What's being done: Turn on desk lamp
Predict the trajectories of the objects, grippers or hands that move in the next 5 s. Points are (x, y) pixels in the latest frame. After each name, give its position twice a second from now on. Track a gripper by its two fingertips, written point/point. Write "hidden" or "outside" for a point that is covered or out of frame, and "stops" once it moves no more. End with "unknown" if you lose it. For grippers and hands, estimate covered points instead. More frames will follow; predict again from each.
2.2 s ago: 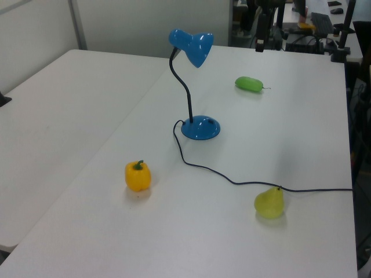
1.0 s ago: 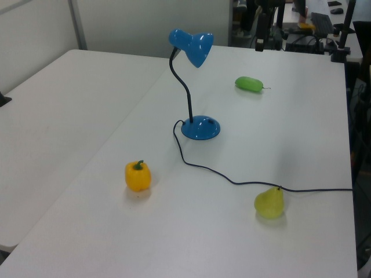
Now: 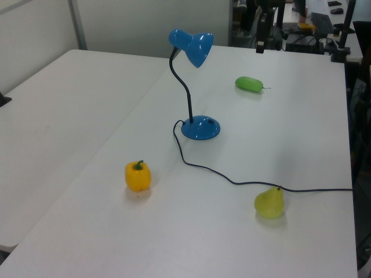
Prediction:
gripper: (262, 48)/(260, 52) (261, 50)/(260, 52) (260, 52)/(260, 52) (260, 54)/(260, 54) (262, 66)/(262, 66) (249, 84)/(249, 84) (237, 96)/(237, 96) (222, 106)/(222, 106) (213, 112)/(213, 112) (211, 118)/(211, 118) (210, 118)/(210, 119)

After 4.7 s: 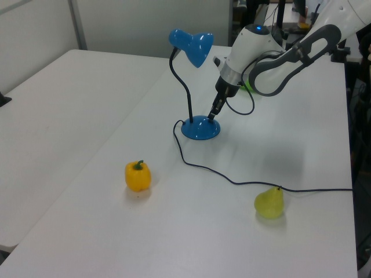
gripper: (210, 118)/(210, 118) (210, 119)/(210, 119) (210, 119)/(210, 119) (210, 119)/(210, 119) (210, 119)/(209, 119) (208, 115)/(208, 116) (219, 109)/(219, 109) (249, 98)/(249, 99) (271, 68)/(268, 79) (285, 42)/(280, 52) (284, 34)/(276, 42)

